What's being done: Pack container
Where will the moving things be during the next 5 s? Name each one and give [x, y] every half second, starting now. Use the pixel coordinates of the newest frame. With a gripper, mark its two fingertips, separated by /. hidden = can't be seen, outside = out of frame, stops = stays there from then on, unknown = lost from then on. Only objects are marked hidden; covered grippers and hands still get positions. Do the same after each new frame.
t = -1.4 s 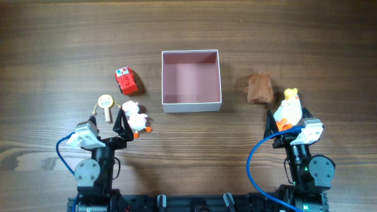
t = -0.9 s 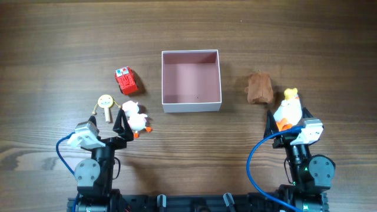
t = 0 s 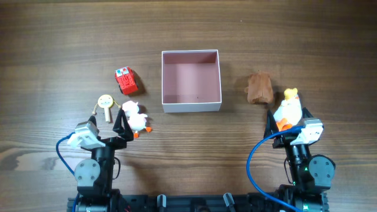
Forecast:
brown plush animal: [259, 88] [259, 88] [259, 88] [259, 88] [259, 88] [259, 88] [259, 71] [217, 61] [199, 70] [202, 76] [207, 73]
robot's right gripper: [270, 111]/[302, 108] [270, 111]/[302, 108] [268, 110]/[300, 105] [268, 59]/[297, 60] [243, 83]/[270, 77] [257, 83]/[269, 83] [265, 77]/[266, 77] [211, 55]/[212, 54] [200, 70]/[201, 70] [201, 75]/[202, 75] [208, 68]/[209, 68]

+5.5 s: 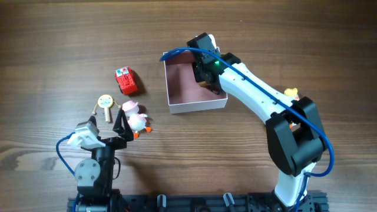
white plush duck with yellow hat: [287, 112] [287, 112] [287, 112] [287, 112] [287, 112] [271, 113] [260, 113] [260, 112] [259, 111] [265, 97] [235, 85]
robot's right gripper: [205, 67]/[210, 66] [200, 68]/[214, 64] [236, 62]/[259, 59] [280, 97]/[308, 105] [277, 121]/[284, 123] [277, 96]/[277, 96] [259, 109]/[283, 114] [262, 114]/[265, 115] [254, 106]/[276, 114] [263, 112]/[264, 112] [236, 72]/[238, 69]

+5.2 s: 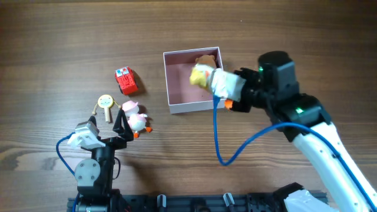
white plush duck with yellow hat: [212, 84] [201, 83] [199, 85] [199, 89] [201, 89] [203, 91] [203, 92] [203, 92] [199, 92] stops
robot's right gripper: [216, 86]/[217, 82] [203, 81]/[203, 78] [202, 86]/[201, 83] [204, 91]/[203, 88] [206, 98]/[204, 80] [204, 92]/[203, 70] [195, 83]/[196, 68] [203, 76]/[203, 76] [208, 89]/[208, 88] [207, 77]/[207, 75] [246, 73]/[278, 65]

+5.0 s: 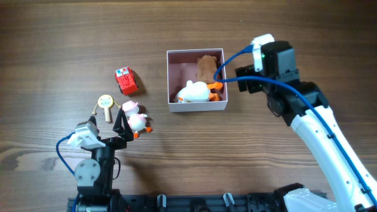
red toy truck: [126, 81] [126, 81] [126, 81] [126, 81] [126, 80] [124, 79] [128, 78] [158, 63] hidden hidden hidden
robot's left gripper: [94, 116]/[121, 110] [98, 116]/[125, 111] [96, 82]/[126, 73] [109, 74]/[135, 64] [114, 88]/[138, 78] [120, 81]/[130, 76] [118, 82]/[130, 77] [123, 64]/[135, 60] [180, 65]/[194, 66] [177, 69]/[190, 70] [171, 70]/[184, 71]
robot's right gripper: [243, 71]/[275, 63] [252, 74]/[284, 68] stops

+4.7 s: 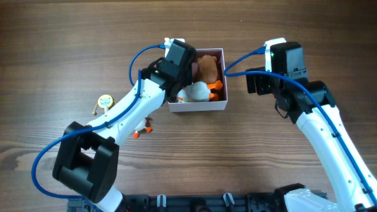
robot's left gripper: [173, 68]/[186, 68] [170, 74]/[183, 74] [169, 73]/[187, 73] [141, 77]/[167, 74] [125, 112]/[148, 100] [137, 121]/[137, 121] [167, 85]/[167, 85] [183, 85]/[186, 86] [171, 81]/[192, 91] [185, 75]/[185, 75] [187, 81]/[187, 81]

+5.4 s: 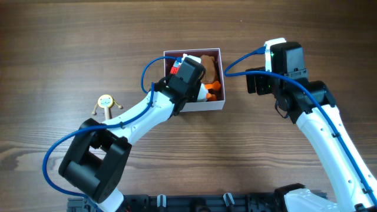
yellow wooden rattle drum: [106, 107] [106, 107] [106, 107] [106, 107] hidden hidden hidden [106, 101] [107, 91] [124, 76] [170, 55]
robot's left gripper: [188, 83]/[188, 83] [176, 71]/[181, 72] [97, 103]/[123, 89] [100, 120]/[123, 103] [104, 122]/[121, 111] [108, 121]/[122, 114] [99, 125]/[115, 116] [103, 116]/[115, 111] [109, 113]/[110, 113] [126, 81]/[127, 81] [192, 64]/[194, 64]

